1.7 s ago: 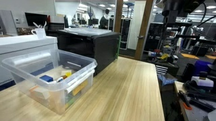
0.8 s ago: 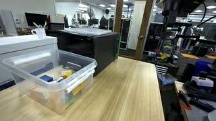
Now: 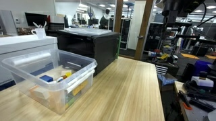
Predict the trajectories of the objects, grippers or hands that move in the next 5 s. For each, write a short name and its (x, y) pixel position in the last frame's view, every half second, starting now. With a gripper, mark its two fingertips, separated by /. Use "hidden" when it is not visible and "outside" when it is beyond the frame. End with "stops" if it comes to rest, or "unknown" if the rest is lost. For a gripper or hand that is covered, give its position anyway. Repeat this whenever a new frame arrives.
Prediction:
black robot gripper: (167, 36)/(163, 36) (167, 36)/(163, 36) (167, 36)/(163, 36) (167, 36)/(163, 36) (167, 36)/(163, 36) (167, 36)/(162, 36) (157, 34)/(155, 34) (149, 33)/(150, 33) (146, 32)/(148, 33) (140, 30)/(144, 32) (134, 31)/(139, 33)

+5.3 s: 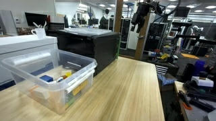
black robot gripper: (132, 32)/(138, 33) (128, 33)/(133, 32) (123, 35)/(128, 34) (121, 36)/(124, 36) (119, 38)/(122, 37) (119, 39)/(122, 38) (120, 39)/(121, 38) (120, 39)/(121, 39) (120, 39)/(121, 39) (123, 40)/(124, 39) (126, 41)/(127, 40)

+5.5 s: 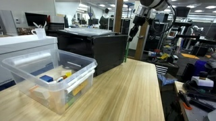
black microwave door with green handle: (109, 53) (112, 54) (115, 55) (117, 55) (117, 55) (117, 55) (117, 55) (117, 55) (117, 55) (119, 56) (121, 57)
black robot gripper: (129, 41)/(130, 41) (135, 43)/(136, 42) (144, 38)/(145, 38) (149, 30)/(150, 30) (145, 19)/(146, 20) (134, 26)/(136, 26) (129, 31)/(130, 31) (127, 35)/(126, 35) (124, 39)/(123, 38) (126, 41)/(123, 39) (129, 40)/(127, 39)

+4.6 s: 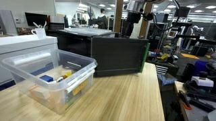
black microwave door with green handle: (120, 56) (122, 57) (124, 58) (125, 60) (127, 61) (128, 64) (129, 66) (129, 67) stops
black robot gripper: (127, 41)/(124, 39) (130, 40)/(128, 39) (134, 41)/(131, 39) (135, 41)/(131, 39) (134, 42)/(129, 40) (134, 43)/(126, 41) (134, 44)/(124, 41) (135, 44)/(124, 42) (135, 45)/(125, 40) (140, 44)/(132, 38) (143, 40)/(136, 41)

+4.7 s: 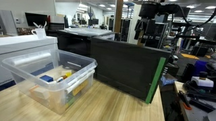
black robot gripper: (142, 43)/(136, 39) (143, 39)/(136, 42) (139, 38)/(133, 42) (135, 38)/(130, 43) (129, 31)/(129, 43) (130, 29)/(131, 44) stops

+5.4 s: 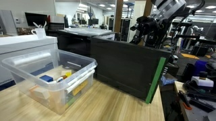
black robot gripper: (131, 29)/(131, 44) (131, 29)/(131, 44) (131, 31)/(133, 45) (133, 42)/(138, 47) (134, 46)/(140, 48) (134, 47)/(139, 49) (133, 47)/(139, 49) (130, 48)/(136, 50) (120, 50)/(126, 52) (117, 50)/(123, 53) (114, 48)/(120, 51)

